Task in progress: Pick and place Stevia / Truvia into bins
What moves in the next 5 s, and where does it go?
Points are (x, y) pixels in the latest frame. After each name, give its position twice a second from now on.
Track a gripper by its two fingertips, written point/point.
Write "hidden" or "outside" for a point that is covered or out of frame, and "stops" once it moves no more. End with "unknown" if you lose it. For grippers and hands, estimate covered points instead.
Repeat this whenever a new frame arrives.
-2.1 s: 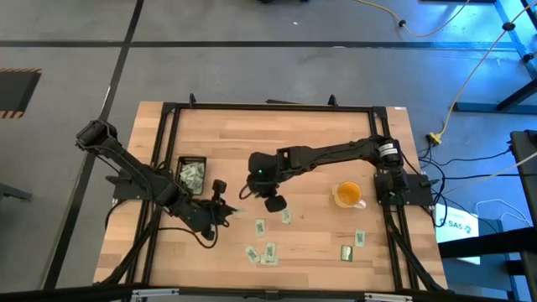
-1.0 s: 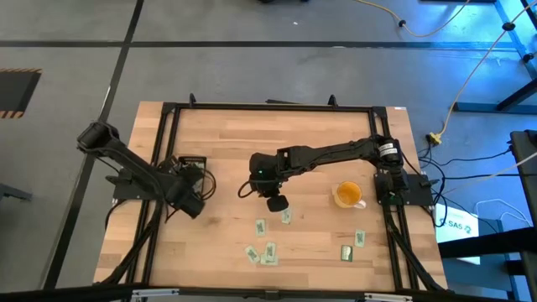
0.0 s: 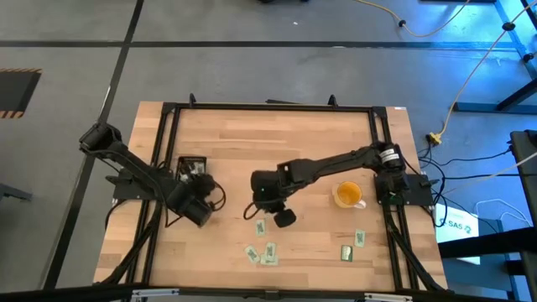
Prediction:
green sweetener packet: hidden hidden hidden hidden hidden hidden hidden (259, 230) (251, 222) (244, 206) (238, 193)
robot's left gripper: (208, 178)/(210, 181) (245, 216)/(244, 220) (248, 217)/(248, 221) (249, 217)/(248, 221) (249, 218)/(248, 221) (249, 218)/(248, 221) (247, 218)/(246, 221) (248, 220)/(244, 227) (248, 218)/(246, 224) (247, 221)/(247, 221) (232, 185)/(232, 185)
robot's right gripper: (266, 215)/(265, 212) (276, 222)/(275, 219) (286, 219)/(286, 216) (290, 216)/(291, 213) (293, 212)/(294, 210) (291, 211)/(291, 210) (273, 220)/(273, 220) (258, 229)/(258, 229) (250, 224)/(250, 224) (255, 224)/(254, 222) (264, 217)/(263, 213)

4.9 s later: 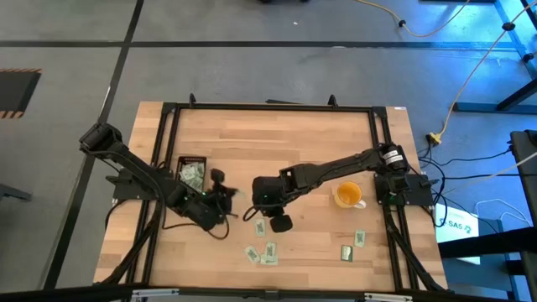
green sweetener packet: (238, 193) hidden hidden hidden hidden hidden hidden (194, 174) stops
robot's left gripper: (239, 191)/(239, 192) (208, 173)/(208, 174) (196, 169)/(196, 169) (189, 164)/(189, 165) (187, 166)/(187, 167) (190, 166)/(192, 169) (202, 175)/(204, 178) (230, 191)/(231, 195) stops
robot's right gripper: (265, 217)/(263, 213) (264, 217)/(262, 213) (263, 217)/(262, 213) (263, 217)/(262, 213) (263, 217)/(262, 213) (261, 217)/(260, 213) (267, 223)/(266, 219) (260, 229)/(258, 224) (260, 227)/(259, 225) (264, 227)/(262, 224) (263, 224)/(263, 224)

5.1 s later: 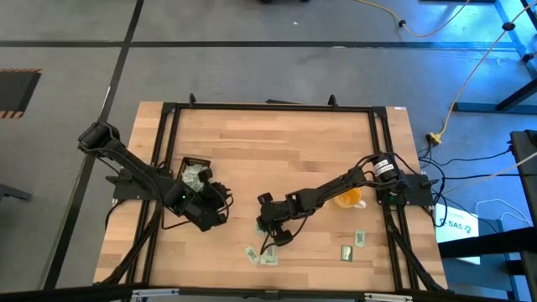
green sweetener packet: (259, 227) (255, 224) (252, 220) (250, 219) (249, 218) (213, 192) (185, 174) hidden hidden hidden (196, 173)
robot's left gripper: (231, 191)/(232, 193) (234, 189)/(234, 192) (246, 209)/(243, 214) (248, 216)/(246, 221) (247, 219)/(247, 220) (240, 200)/(240, 200) (202, 171)/(202, 171) (196, 166)/(196, 166) (193, 169)/(194, 170) (194, 167)/(196, 170) (236, 192)/(237, 196)
robot's right gripper: (263, 224)/(263, 224) (258, 215)/(258, 215) (253, 219)/(253, 219) (249, 215)/(249, 215) (249, 215)/(249, 215) (262, 208)/(260, 203) (263, 208)/(261, 202) (263, 208)/(261, 202) (263, 208)/(261, 202) (263, 211)/(260, 206) (270, 237)/(266, 231)

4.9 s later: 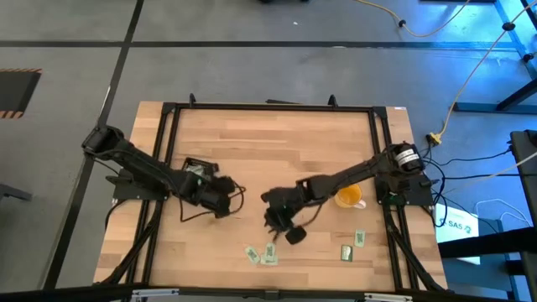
green sweetener packet: (270, 251) (270, 251) (269, 251) (267, 245) (265, 238) (267, 236) (266, 231) (261, 222) (257, 213) stops
robot's left gripper: (229, 186)/(230, 189) (244, 199)/(244, 202) (244, 198)/(244, 202) (244, 198)/(244, 202) (244, 198)/(244, 202) (244, 198)/(244, 202) (244, 198)/(244, 202) (247, 200)/(246, 205) (255, 206)/(253, 212) (254, 207)/(252, 213) (253, 212)/(253, 213)
robot's right gripper: (269, 233)/(265, 227) (270, 247)/(266, 242) (271, 249)/(269, 246) (270, 236)/(268, 233) (272, 232)/(271, 229) (271, 230)/(271, 230) (272, 230)/(272, 230) (267, 223)/(267, 223) (259, 212)/(259, 212) (258, 208)/(258, 208) (257, 208)/(257, 208)

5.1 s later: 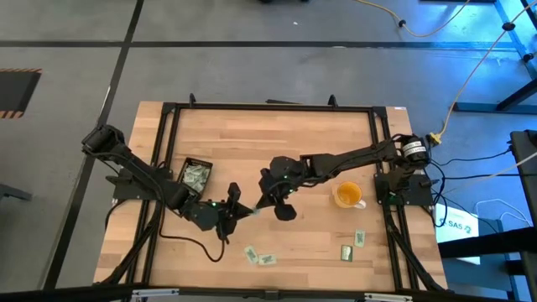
green sweetener packet: (255, 211) (213, 187) (190, 175) hidden hidden hidden (197, 174) stops
green sweetener packet: (252, 254) (252, 254) (252, 254) (252, 254) (252, 254) (252, 254) (252, 254) (252, 254) (252, 254) (253, 254) (243, 228)
robot's left gripper: (253, 212)/(253, 213) (239, 182)/(239, 182) (209, 169)/(209, 169) (196, 166)/(196, 166) (193, 169)/(194, 171) (203, 171)/(205, 175) (242, 212)/(241, 217) (249, 240)/(246, 245) (251, 246)/(248, 251) (247, 244)/(246, 247) (239, 234)/(239, 234)
robot's right gripper: (257, 208)/(257, 208) (271, 195)/(271, 189) (272, 196)/(272, 189) (272, 196)/(272, 189) (273, 196)/(272, 189) (270, 201)/(269, 195) (275, 215)/(272, 209) (279, 218)/(277, 212) stops

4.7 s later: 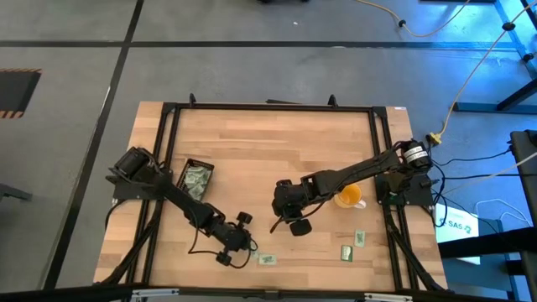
green sweetener packet: (253, 254) (237, 210) hidden hidden hidden hidden hidden (197, 176) stops
green sweetener packet: (267, 259) (267, 259) (267, 259) (267, 259) (267, 259) (267, 259) (267, 259) (267, 259) (266, 259) (262, 259) (249, 256)
robot's left gripper: (246, 245)/(246, 246) (233, 208)/(233, 208) (203, 175)/(203, 175) (193, 175)/(193, 175) (192, 176)/(193, 178) (201, 175)/(204, 178) (236, 183)/(238, 186) (240, 205)/(240, 208) (240, 211)/(240, 214) (239, 211)/(239, 214) (238, 216)/(237, 219)
robot's right gripper: (281, 219)/(279, 212) (281, 219)/(278, 212) (280, 219)/(278, 212) (280, 219)/(277, 212) (280, 219)/(277, 212) (279, 219)/(276, 213) (275, 235)/(272, 228) (272, 264)/(268, 257) (272, 262)/(270, 257) (268, 258)/(268, 258) (258, 266)/(258, 265)

